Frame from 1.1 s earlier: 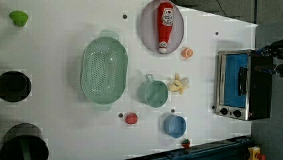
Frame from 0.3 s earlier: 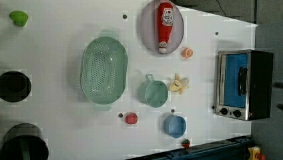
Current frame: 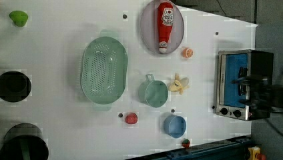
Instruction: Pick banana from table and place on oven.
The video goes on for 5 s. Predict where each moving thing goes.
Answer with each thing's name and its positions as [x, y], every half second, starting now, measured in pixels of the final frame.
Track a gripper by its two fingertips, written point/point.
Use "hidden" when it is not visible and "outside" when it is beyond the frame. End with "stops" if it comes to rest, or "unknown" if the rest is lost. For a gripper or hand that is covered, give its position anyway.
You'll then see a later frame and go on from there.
peeled toy banana: [179, 84] [179, 84] [179, 84] [179, 85] [181, 84] [185, 82] [217, 74] hidden hidden hidden [267, 91]
black robot gripper: [231, 82]/[239, 101] [191, 88]/[202, 102] [179, 82]/[189, 96] [172, 83]/[180, 94] [173, 83]/[179, 91] [178, 82]/[183, 88] [208, 73]/[214, 80] outside outside outside [263, 73]/[273, 84]

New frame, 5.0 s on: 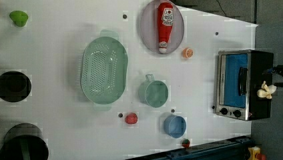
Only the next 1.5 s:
black robot gripper: [263, 73]/[273, 84] [265, 68]/[276, 84] [271, 71]/[279, 94] [260, 87]/[269, 108]

